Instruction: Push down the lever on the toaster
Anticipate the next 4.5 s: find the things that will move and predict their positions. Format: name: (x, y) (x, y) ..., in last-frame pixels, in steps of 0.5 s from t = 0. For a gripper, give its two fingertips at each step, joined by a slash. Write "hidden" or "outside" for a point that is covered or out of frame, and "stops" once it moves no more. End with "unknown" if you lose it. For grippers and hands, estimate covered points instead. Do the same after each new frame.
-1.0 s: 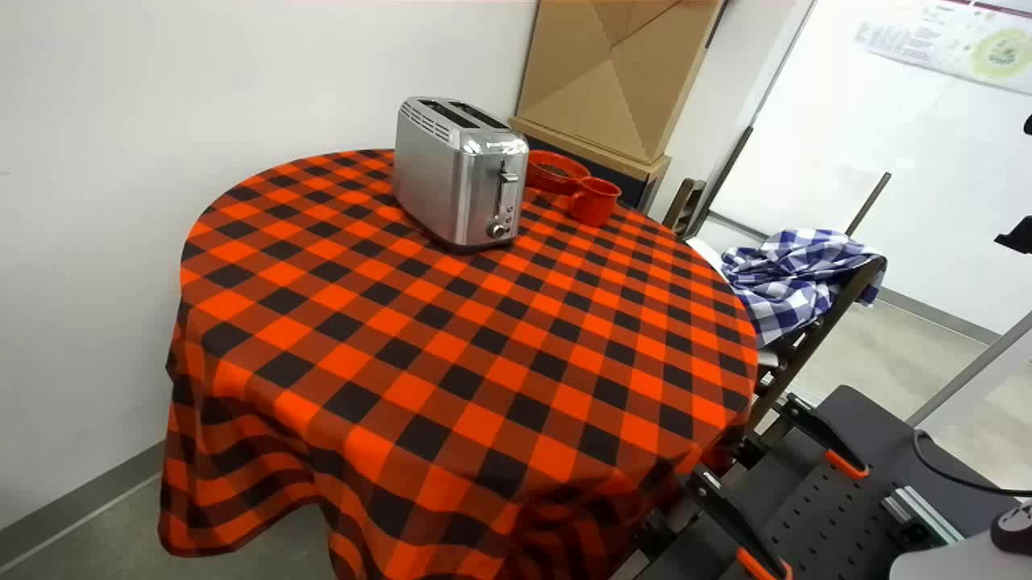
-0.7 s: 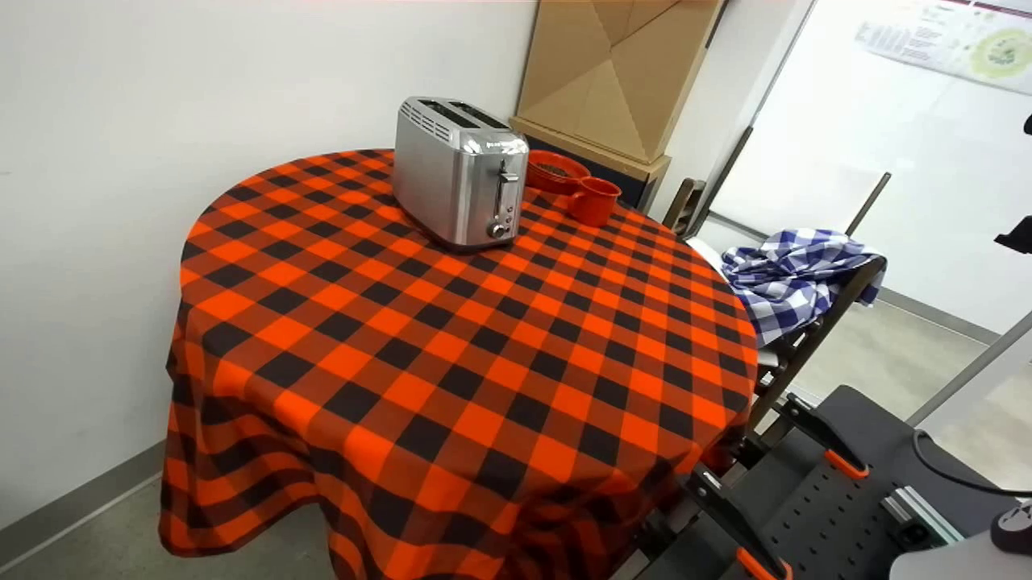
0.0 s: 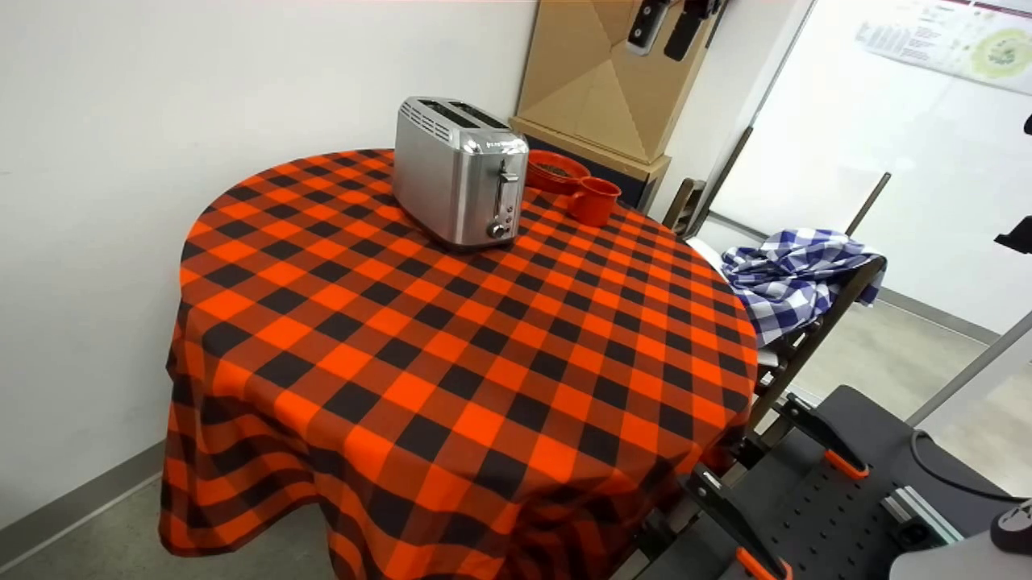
toaster lever: (510, 177) (510, 177) (510, 177) (510, 178) (506, 193) (500, 213) stops
gripper: (672, 56)/(638, 53) (593, 86)/(558, 96) (551, 121)/(531, 126) (517, 160)/(517, 161) (508, 181)/(508, 181) (495, 210)/(495, 210) (495, 209)/(492, 210) (493, 197)/(468, 200) (553, 168)/(511, 172) (660, 132)/(616, 144)

